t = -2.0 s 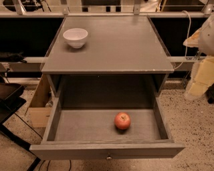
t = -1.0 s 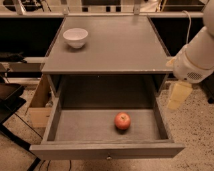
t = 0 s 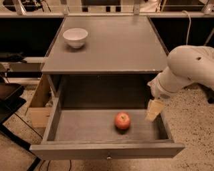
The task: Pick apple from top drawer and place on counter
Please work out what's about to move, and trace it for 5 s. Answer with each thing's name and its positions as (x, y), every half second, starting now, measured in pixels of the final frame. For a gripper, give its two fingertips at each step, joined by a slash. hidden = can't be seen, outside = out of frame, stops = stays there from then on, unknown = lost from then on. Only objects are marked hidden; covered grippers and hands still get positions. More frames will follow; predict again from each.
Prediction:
red apple: (122, 121) (122, 121) (122, 121) (122, 121) (122, 121) (122, 121) (122, 120) (122, 115) (123, 102) (123, 86) (122, 63)
robot gripper: (149, 120)/(147, 84) (146, 124)/(145, 89) (142, 129)/(142, 95) (136, 133)/(137, 100) (128, 134)/(128, 102) (121, 133)/(122, 105) (120, 128)/(120, 111) (120, 124)/(120, 107) (121, 112)/(119, 94) (121, 96)/(120, 78) (120, 72)/(120, 55)

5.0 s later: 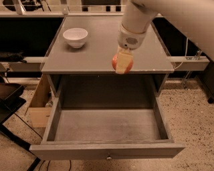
red apple: (122, 63) (118, 55) (114, 46) (112, 40) (114, 37) (118, 37) (120, 39) (119, 41) stops
robot gripper: (120, 72)/(120, 55) (115, 62)/(117, 48) (110, 53)/(115, 40) (107, 45)/(114, 35) (109, 41)/(117, 33) (112, 40)/(122, 33) (113, 41)/(124, 35) (111, 43)/(123, 37) (111, 43)/(123, 37) (111, 41)/(125, 35) (111, 36)/(132, 30)

